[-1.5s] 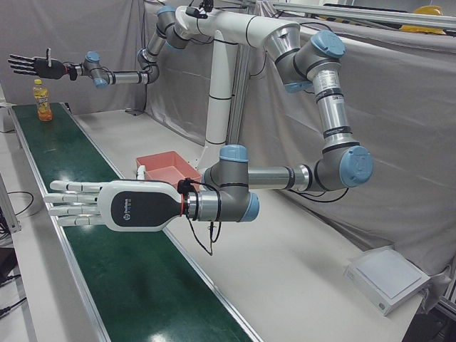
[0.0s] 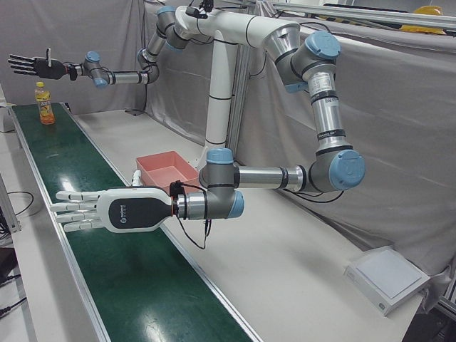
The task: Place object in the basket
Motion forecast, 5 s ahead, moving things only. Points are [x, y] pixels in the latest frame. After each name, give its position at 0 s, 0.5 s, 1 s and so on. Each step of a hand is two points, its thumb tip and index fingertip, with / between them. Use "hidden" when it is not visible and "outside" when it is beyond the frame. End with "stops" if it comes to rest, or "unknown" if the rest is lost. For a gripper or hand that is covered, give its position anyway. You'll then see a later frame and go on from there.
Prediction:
orange drink bottle with yellow cap: [44, 104] [45, 105] [46, 106] [47, 108] [47, 109] [48, 110] [49, 111] [50, 112] [51, 113] stops
right robot hand: [138, 172]/[57, 195] [138, 175]/[58, 200] [138, 178]/[59, 205] [138, 180]/[60, 207] [138, 181]/[60, 208] [138, 182]/[59, 211] [138, 181]/[58, 211] [138, 180]/[57, 210] stops

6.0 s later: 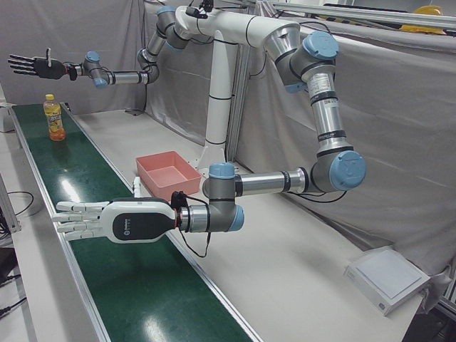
orange drink bottle with yellow cap: [54, 118] [55, 120] [56, 121] [57, 122] [58, 124] [59, 126] [60, 127] [61, 129] [62, 130] [63, 132] [64, 134]

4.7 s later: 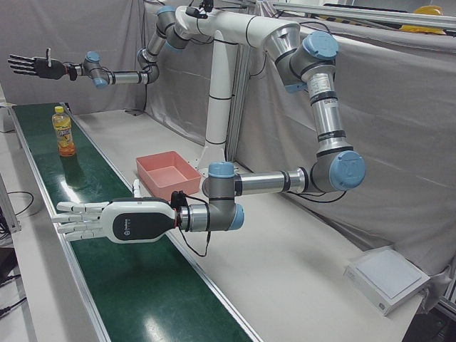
orange drink bottle with yellow cap: [63, 133] [64, 134] [66, 135] [67, 137] [68, 139] [69, 141] [70, 143] [72, 145] [73, 147] [74, 149] [76, 151]
right robot hand: [137, 180]/[58, 206] [137, 180]/[57, 205] [137, 179]/[57, 204] [136, 179]/[56, 203] [135, 179]/[56, 202] [132, 177]/[54, 198] [129, 173]/[53, 192] [125, 169]/[51, 187] [123, 166]/[50, 182] [122, 165]/[51, 182] [120, 166]/[54, 185]

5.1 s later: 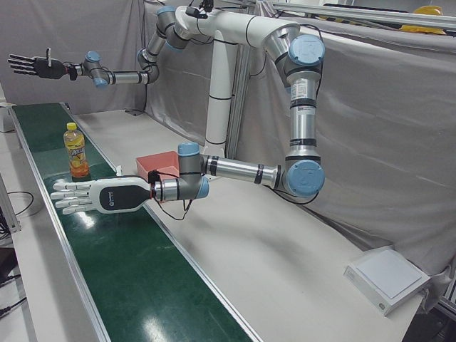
orange drink bottle with yellow cap: [76, 151] [77, 153] [79, 155] [80, 158] [81, 160] [83, 162] [85, 165] [89, 166] [97, 164] [105, 153] [113, 143]
right robot hand: [119, 167]/[54, 186] [116, 156]/[51, 172] [114, 148]/[48, 162] [111, 148]/[47, 161] [109, 148]/[45, 160] [107, 148]/[46, 159] [107, 148]/[47, 158] [107, 148]/[57, 154] [109, 145]/[78, 146] [116, 136]/[88, 135] [123, 127]/[97, 123]

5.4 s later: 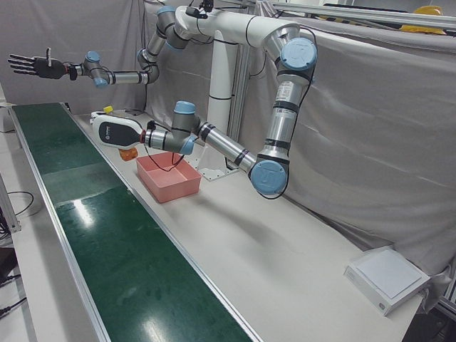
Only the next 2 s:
orange drink bottle with yellow cap: [119, 134] [148, 130] [156, 132] [164, 142] [171, 153]
right robot hand: [128, 120]/[104, 115] [157, 118]/[138, 113] [169, 119]/[148, 115] [178, 119]/[148, 114] [185, 119]/[147, 112]

